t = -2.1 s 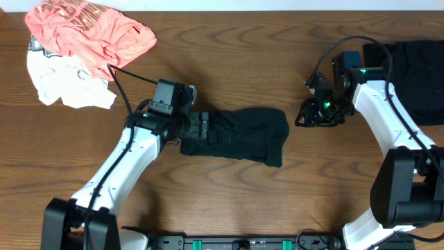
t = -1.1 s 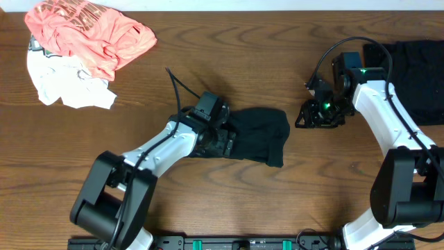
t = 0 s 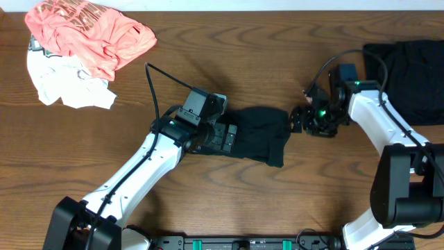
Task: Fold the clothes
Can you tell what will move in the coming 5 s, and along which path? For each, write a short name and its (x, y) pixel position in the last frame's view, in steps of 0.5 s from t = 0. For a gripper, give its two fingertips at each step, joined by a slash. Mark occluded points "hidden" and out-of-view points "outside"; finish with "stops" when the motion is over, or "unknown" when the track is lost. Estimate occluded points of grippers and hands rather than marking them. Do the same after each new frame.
small black garment with white logo: (239, 134) (239, 134) (239, 133) (260, 135) (261, 130) (243, 132) (239, 133) (238, 133) (240, 133) (238, 131) (232, 129)
robot's left gripper: (206, 129)/(235, 137) (192, 118)/(224, 125) (168, 120)/(201, 121) (166, 120)/(199, 121) (165, 120)/(198, 121) (162, 116)/(197, 118) (162, 129)/(189, 130) (198, 136)/(199, 136) (206, 138)/(207, 138) (203, 144)/(204, 144) (204, 144)/(205, 144)
robot's right gripper: (286, 128)/(307, 133) (273, 131)/(292, 134) (269, 136)/(274, 137) (297, 139)/(297, 139) (288, 119)/(288, 119) (249, 128)/(249, 128) (247, 126)/(247, 126) (249, 123)/(249, 123) (254, 121)/(254, 121) (252, 119)/(252, 119) (227, 122)/(227, 122)

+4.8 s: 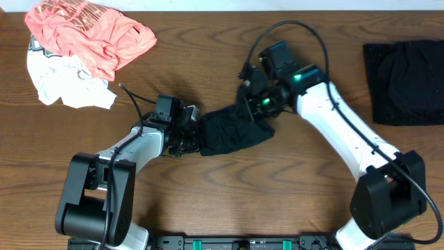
small black garment with white logo: (235, 128) (228, 132) stops
robot's left gripper: (204, 144)/(205, 144) (204, 144)/(205, 144) (204, 144)/(205, 144) (204, 144)/(205, 144) (204, 144)/(205, 144) (204, 144)/(205, 144) (204, 144)/(205, 144) (196, 139)/(197, 139) (189, 120)/(190, 120) (206, 110)/(207, 110) (207, 111)/(207, 111)
robot's right gripper: (239, 116)/(239, 116) (214, 129)/(222, 125) (210, 131)/(219, 127) (229, 119)/(237, 116) (229, 124)/(233, 123) (217, 125)/(217, 125) (201, 131)/(210, 128) (203, 127)/(213, 122) (224, 119)/(235, 116) (233, 122)/(233, 122) (232, 120)/(232, 120)

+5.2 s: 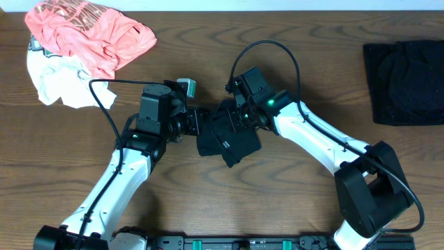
small black garment with white logo: (230, 132) (230, 132) (230, 132) (229, 132) (228, 132) (228, 131) (230, 132) (230, 132) (213, 144) (223, 134) (237, 121)
robot's left gripper: (208, 111)/(208, 111) (215, 118)/(216, 118) (215, 123)/(216, 123) (212, 119)/(213, 120) (210, 120)/(211, 120) (211, 119)/(212, 119) (201, 119)/(202, 119) (197, 126)/(198, 126) (197, 127)/(198, 127) (196, 124)/(197, 124) (195, 129)/(196, 129)
robot's right gripper: (232, 119)/(232, 119) (231, 110)/(244, 108) (261, 102)/(276, 101) (262, 103)/(277, 102) (262, 104)/(278, 103) (263, 109)/(281, 108) (250, 118)/(269, 115) (236, 126)/(250, 121) (223, 137)/(229, 135) (228, 134)/(228, 134) (248, 125)/(248, 125)

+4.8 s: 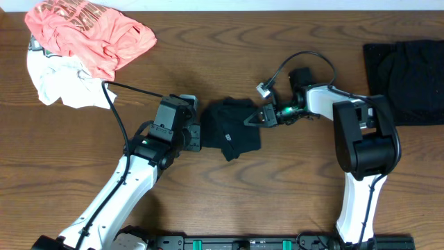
small black garment with white logo: (232, 126) (248, 110) (266, 91) (282, 65) (356, 39) (429, 45) (435, 49) (430, 56) (422, 69) (421, 76) (422, 76)
robot's right gripper: (247, 123)/(247, 123) (256, 120)/(256, 120) (276, 87)/(277, 87) (295, 61)/(295, 61) (376, 39)/(376, 40) outside outside outside (442, 71)/(442, 72) outside outside

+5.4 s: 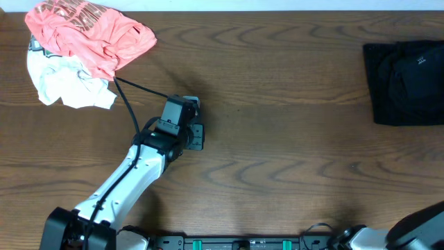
small black garment with white logo: (423, 76) (419, 77) stops
robot's left gripper: (195, 131)/(196, 131) (196, 130)/(197, 130) (196, 128)/(197, 128) (196, 128)/(197, 128) (196, 128)/(197, 128) (196, 128)/(197, 128) (196, 128)/(197, 128) (196, 128)/(197, 128) (192, 127)/(200, 127) (148, 120)/(173, 115) (106, 136)/(136, 119)
robot's right gripper: outside (443, 40)/(443, 40) (426, 54)/(426, 54) (416, 62)/(416, 62) (437, 48)/(437, 48) outside outside outside outside (348, 21)/(376, 10) (267, 50)/(286, 30)

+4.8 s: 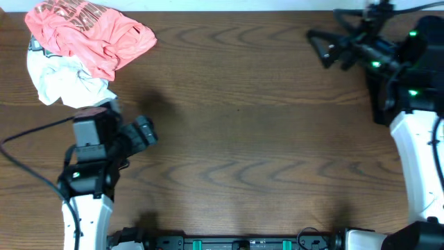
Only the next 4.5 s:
robot's left gripper: (117, 136)/(148, 122) (98, 121)/(130, 105) (82, 107)/(113, 89) (84, 110)/(115, 93) (82, 109)/(113, 91) (56, 58)/(103, 49) (96, 106)/(139, 107) (110, 127)/(149, 127) (117, 139)/(153, 138) (117, 141)/(153, 139)
robot's right gripper: (300, 36)/(322, 17) (247, 73)/(268, 58) (263, 88)/(291, 79) (270, 85)/(301, 76) stops

